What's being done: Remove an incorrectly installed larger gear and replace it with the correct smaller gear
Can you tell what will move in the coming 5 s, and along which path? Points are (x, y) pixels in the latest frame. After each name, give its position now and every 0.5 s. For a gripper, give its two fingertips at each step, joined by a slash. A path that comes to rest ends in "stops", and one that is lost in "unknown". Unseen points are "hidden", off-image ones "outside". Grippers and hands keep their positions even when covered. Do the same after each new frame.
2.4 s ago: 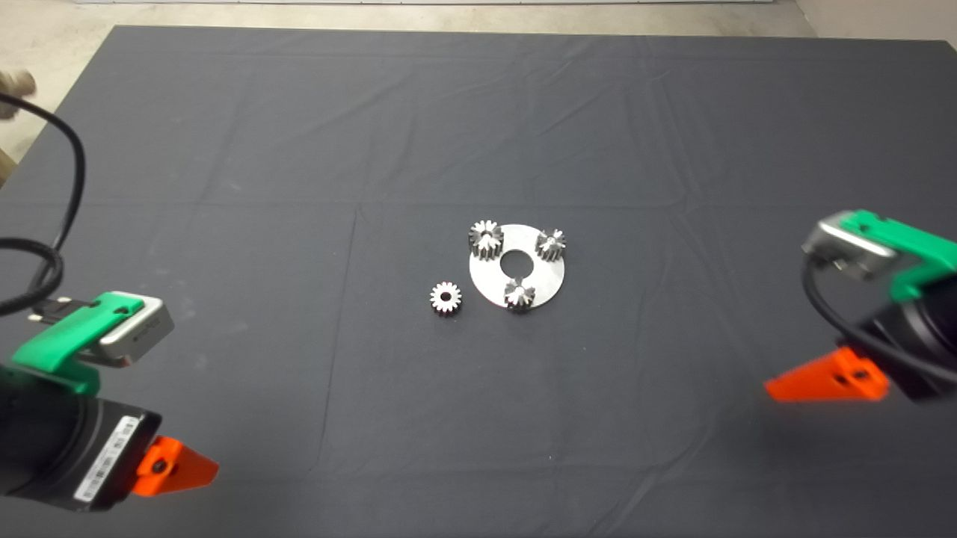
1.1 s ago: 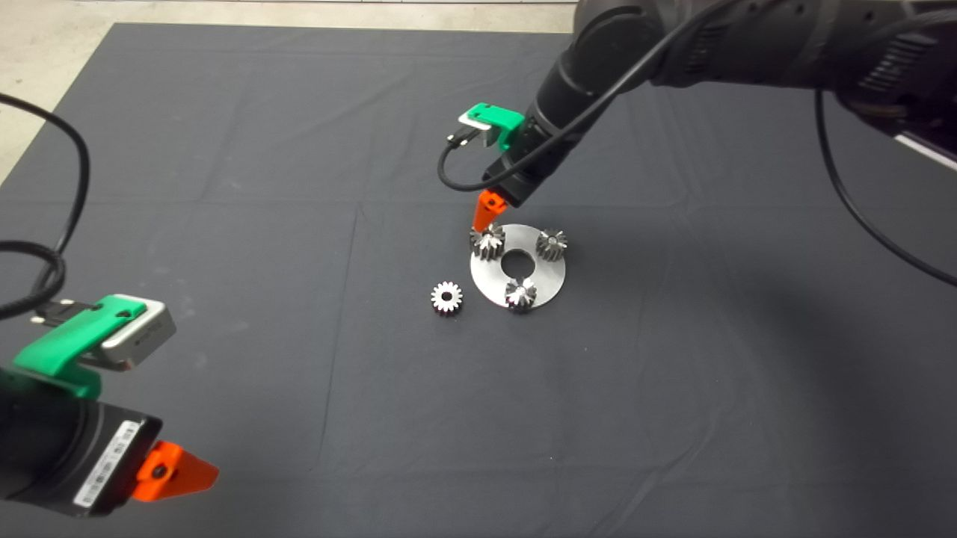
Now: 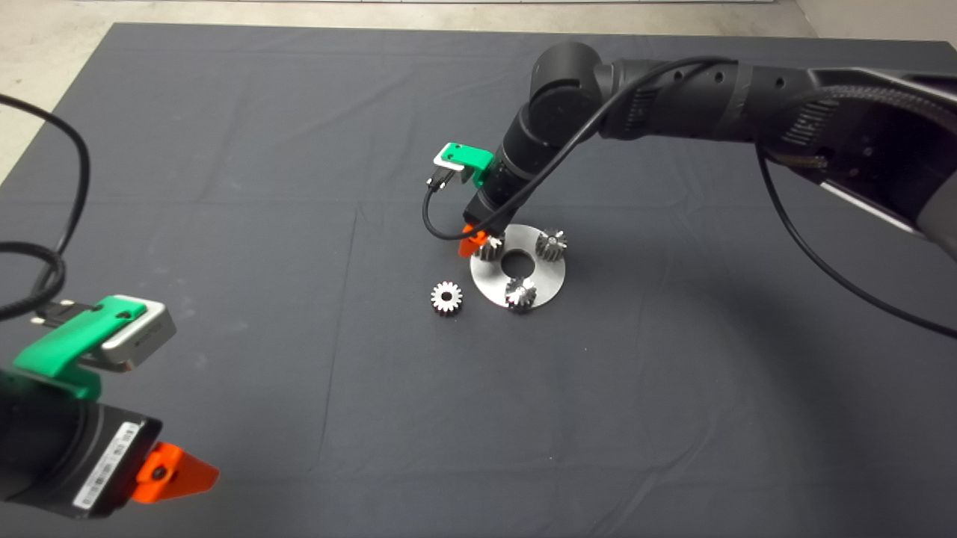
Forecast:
larger metal gear: (486, 239) (486, 239) (486, 240) (487, 241) (487, 242) (487, 242) (487, 242) (487, 242) (489, 237) (500, 222) (522, 202)
robot's right gripper: (466, 249)/(495, 207) (465, 261)/(493, 218) (466, 260)/(492, 220) (472, 262)/(493, 227) (475, 258)/(494, 228) (477, 253)/(493, 228) (476, 252)/(491, 230) (476, 253)/(491, 232) (476, 251)/(491, 230) (479, 225)/(495, 203) (515, 208)/(532, 187)

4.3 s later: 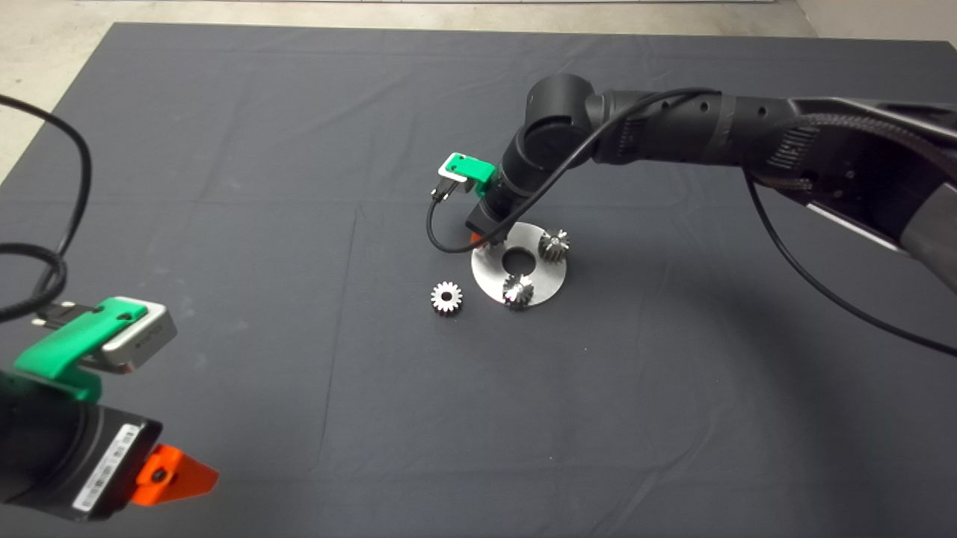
larger metal gear: (490, 232) (512, 211) (570, 203) hidden hidden (673, 300) stops
robot's left gripper: (98, 454)/(206, 477) (98, 453)/(206, 477) (120, 440)/(225, 468) (126, 435)/(229, 462) (168, 392)/(267, 415) (178, 391)/(275, 417) (212, 344)/(306, 364) (310, 276)/(394, 291) (344, 278)/(424, 294) (363, 282)/(438, 290) (368, 285)/(439, 287)
robot's right gripper: (477, 239)/(492, 218) (488, 210)/(505, 189) (568, 200)/(587, 182) (630, 234)/(652, 217) (650, 291)/(674, 274) (661, 293)/(687, 278) (662, 295)/(689, 279) (664, 292)/(690, 275) (698, 271)/(733, 250) (784, 356)/(830, 324) (831, 383)/(889, 349)

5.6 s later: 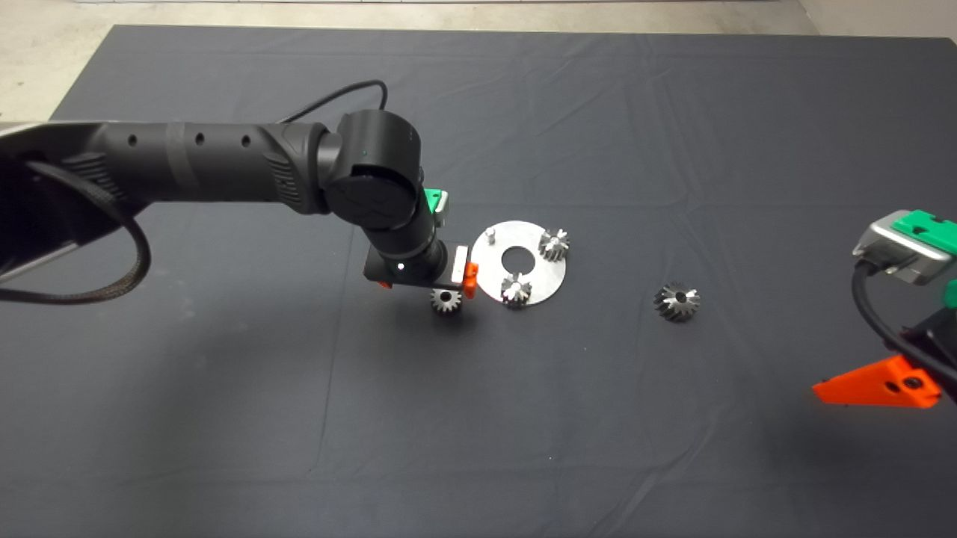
robot's left gripper: (399, 285)/(467, 289) (401, 293)/(468, 296) (421, 301)/(486, 305) (422, 310)/(484, 314) (424, 305)/(480, 308) (427, 302)/(475, 306) (427, 302)/(466, 306) (430, 302)/(464, 305) (437, 301)/(465, 304) (439, 298)/(463, 300) (445, 297)/(465, 300)

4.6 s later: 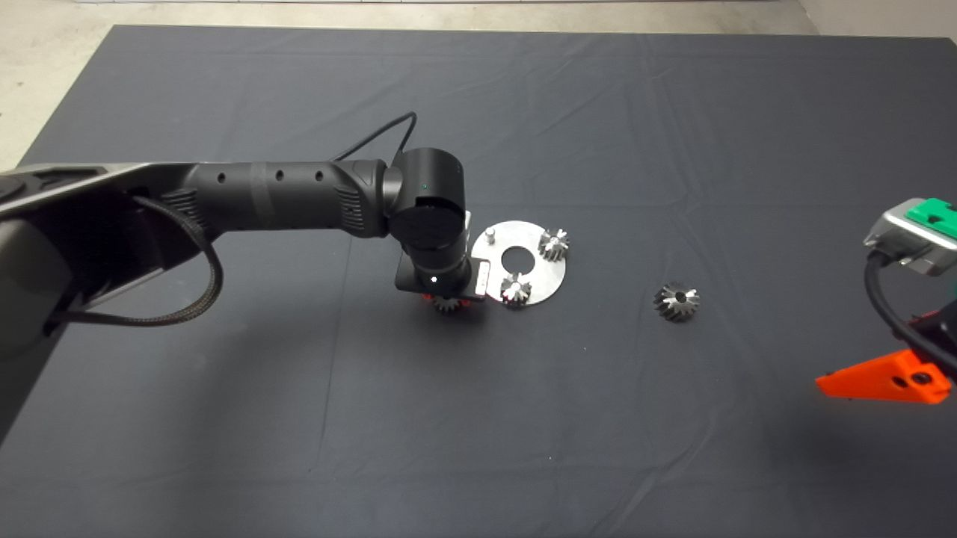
smaller metal gear: (446, 299) (451, 289) (444, 222) (473, 211) (479, 208) (484, 208) (484, 227) stops
robot's left gripper: (441, 297)/(464, 300) (446, 289)/(467, 293) (436, 218)/(456, 223) (465, 207)/(485, 213) (481, 204)/(501, 208) (479, 205)/(499, 208) (479, 226)/(499, 229) stops

